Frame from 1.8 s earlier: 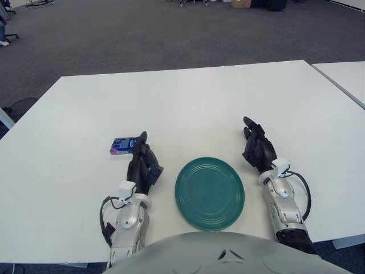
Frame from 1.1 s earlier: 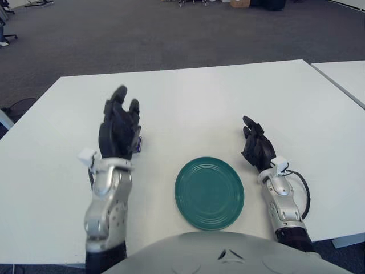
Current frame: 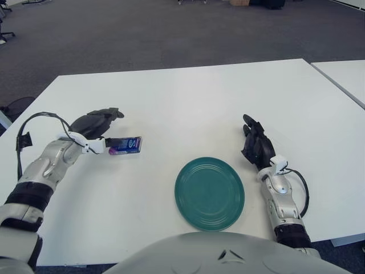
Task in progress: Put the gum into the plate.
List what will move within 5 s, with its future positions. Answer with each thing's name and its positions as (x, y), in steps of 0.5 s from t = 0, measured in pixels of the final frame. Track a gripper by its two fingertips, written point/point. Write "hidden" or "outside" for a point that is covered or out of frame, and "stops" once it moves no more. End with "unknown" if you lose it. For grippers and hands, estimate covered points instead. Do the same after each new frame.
blue gum pack: (126, 146) (126, 146) (128, 144) (130, 143) (134, 135) (141, 133) (146, 137) (150, 137) (173, 136) (198, 149) (209, 166)
left gripper: (121, 142)/(123, 116) (119, 152)/(123, 127) (124, 156)/(128, 130) (127, 152)/(131, 129) (131, 142)/(131, 125) (138, 140)/(138, 125) (141, 144)/(144, 129) (144, 144)/(150, 125) (165, 144)/(176, 121) (187, 156)/(205, 134) (198, 170)/(221, 152)

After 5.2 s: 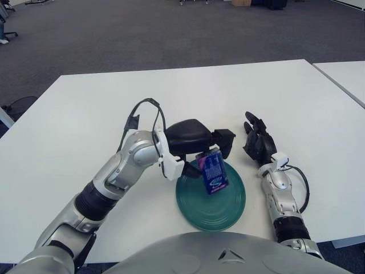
blue gum pack: (212, 171) (210, 180) (212, 185) (214, 188) (211, 185) (204, 181) (198, 177) stops
left gripper: (201, 174)/(225, 158) (199, 183)/(224, 170) (204, 192)/(225, 173) (209, 190)/(237, 163) (209, 180)/(234, 140) (200, 159)/(214, 113) (185, 130)/(177, 90) (163, 142)/(153, 95) (151, 158)/(133, 119) (157, 166)/(134, 137) (164, 169)/(142, 138)

